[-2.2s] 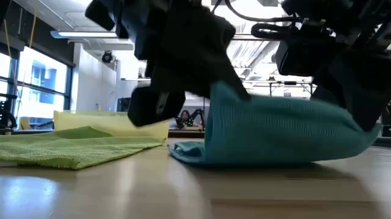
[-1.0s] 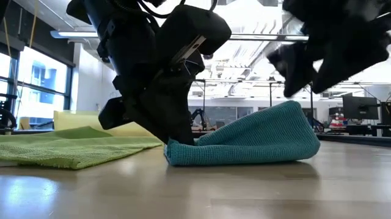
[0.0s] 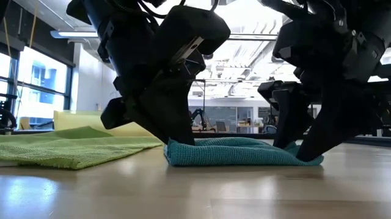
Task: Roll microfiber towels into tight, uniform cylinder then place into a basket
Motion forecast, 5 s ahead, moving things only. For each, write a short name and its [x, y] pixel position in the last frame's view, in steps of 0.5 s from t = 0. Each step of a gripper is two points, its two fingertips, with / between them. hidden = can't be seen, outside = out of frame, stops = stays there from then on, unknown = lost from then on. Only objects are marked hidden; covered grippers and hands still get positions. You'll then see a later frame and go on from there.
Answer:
teal microfiber towel: [242, 152] [238, 151] [231, 145] [231, 145] [239, 150] [260, 151] [268, 151] [268, 151] [262, 152] [253, 155] [250, 152]
left gripper: [192, 147]/[185, 146] [188, 152]/[182, 148] [149, 102]/[152, 68] [211, 113]/[200, 116] [189, 163]/[199, 150] [202, 164]/[199, 154] [207, 164]/[198, 155] [209, 163]/[197, 155] [204, 159]/[190, 154] [195, 153]/[179, 154] [192, 142]/[176, 146]
right gripper: [302, 160]/[279, 148] [310, 164]/[279, 150] [310, 164]/[279, 148] [310, 164]/[279, 148] [309, 164]/[279, 147] [330, 131]/[294, 119] [350, 132]/[306, 116] [367, 156]/[316, 131] [366, 169]/[324, 142] [352, 174]/[331, 151] [342, 166]/[330, 149]

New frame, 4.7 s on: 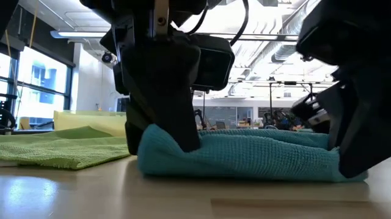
teal microfiber towel: [249, 156] [250, 149] [246, 146] [241, 146] [243, 142] [242, 141] [242, 141] [238, 144] [234, 148] [235, 150] [242, 151]
left gripper: [192, 151]/[175, 153] [193, 136]/[176, 141] [188, 137]/[175, 138] [181, 153]/[173, 146] [182, 155]/[173, 147] [182, 155]/[173, 147] [182, 155]/[173, 147] [181, 155]/[171, 148] [180, 156]/[170, 148] [183, 140]/[168, 136] [192, 100]/[166, 104]
right gripper: [347, 176]/[334, 155] [339, 160]/[327, 145] [322, 148]/[313, 137] [307, 113]/[295, 109] [315, 77]/[292, 78] [318, 98]/[288, 89] [320, 119]/[285, 100] [313, 136]/[290, 117] [305, 153]/[296, 135] [306, 164]/[303, 146] [319, 164]/[312, 148]

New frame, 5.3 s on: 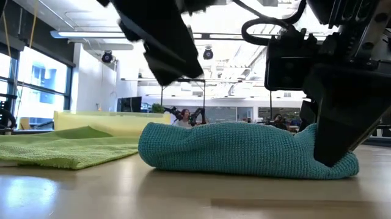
teal microfiber towel: [246, 151] [246, 151] [247, 151] [230, 155] [227, 156] [242, 149] [244, 150] [243, 152] [238, 156] [237, 157] [232, 156]
left gripper: [198, 76]/[165, 85] [175, 99]/[197, 98] [159, 174]/[181, 142] [165, 170]/[160, 157] [159, 172]/[149, 159] [161, 173]/[150, 160] [165, 172]/[154, 160] [173, 171]/[159, 159] [176, 171]/[162, 159] [184, 170]/[169, 159] [204, 168]/[182, 161]
right gripper: [326, 165]/[318, 150] [326, 165]/[318, 150] [326, 165]/[318, 150] [318, 165]/[312, 150] [317, 165]/[308, 150] [369, 87]/[344, 79] [381, 71]/[357, 67] [380, 133]/[339, 124] [353, 165]/[308, 142] [358, 179]/[299, 145] [310, 168]/[297, 147]

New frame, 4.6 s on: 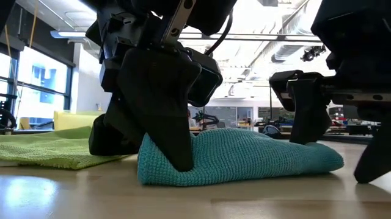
teal microfiber towel: [237, 157] [231, 156] [226, 155] [221, 145] [221, 146] [224, 149] [230, 155] [231, 153] [232, 157] [233, 158] [253, 163]
left gripper: [186, 170]/[171, 159] [202, 166]/[180, 160] [181, 148]/[165, 147] [136, 99]/[135, 95] [175, 46]/[146, 53] [163, 127]/[181, 120] [154, 187]/[178, 148] [183, 166]/[178, 155] [194, 171]/[181, 161] [197, 174]/[182, 164] [183, 181]/[179, 165]
right gripper: [360, 181]/[298, 145] [309, 168]/[297, 147] [307, 166]/[297, 147] [306, 166]/[295, 147] [305, 165]/[294, 146] [303, 165]/[293, 146] [302, 164]/[292, 146] [300, 165]/[291, 146] [354, 165]/[317, 144] [390, 159]/[343, 142] [362, 140]/[318, 131]

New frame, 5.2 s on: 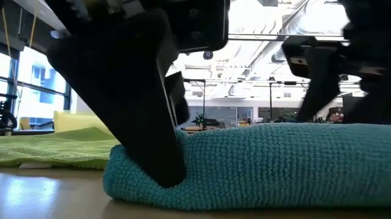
teal microfiber towel: [266, 167] [284, 149] [292, 140] [287, 143] [283, 145] [281, 146] [281, 146] [280, 146] [280, 148] [283, 150] [280, 147]
left gripper: [173, 185]/[177, 165] [223, 148]/[215, 146] [251, 129]/[235, 136] [245, 136]/[231, 140] [244, 139]/[229, 142] [243, 139]/[229, 142] [243, 139]/[229, 142] [243, 139]/[229, 142] [244, 140]/[229, 143] [239, 134]/[217, 137] [211, 92]/[165, 85]
right gripper: [343, 129]/[299, 124] [336, 103]/[300, 98] [347, 94]/[312, 89] [384, 111]/[340, 104] [390, 127]/[338, 116] [379, 139]/[326, 122] [375, 137]/[319, 120] [375, 143]/[318, 122] [377, 163]/[328, 132] [369, 171]/[350, 145] [370, 169]/[350, 145]

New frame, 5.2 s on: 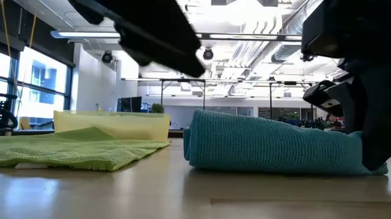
teal microfiber towel: [279, 146] [278, 149] [280, 153] [276, 151] [282, 146] [280, 145] [275, 147] [269, 151] [259, 149] [248, 144] [243, 145]
left gripper: [200, 75]/[144, 64] [215, 137]/[208, 120] [210, 167]/[218, 146] [227, 161]/[214, 153] [230, 158]/[216, 151] [230, 155]/[216, 149] [230, 154]/[217, 148] [232, 154]/[218, 148] [205, 143]/[198, 136] [174, 112]/[178, 106] [188, 91]/[193, 87]
right gripper: [370, 168]/[351, 145] [363, 168]/[345, 145] [359, 168]/[342, 145] [368, 163]/[345, 140] [390, 114]/[366, 104] [390, 108]/[362, 94] [377, 153]/[325, 123] [343, 170]/[312, 140] [322, 166]/[311, 147] [310, 162]/[303, 146] [308, 161]/[301, 146]

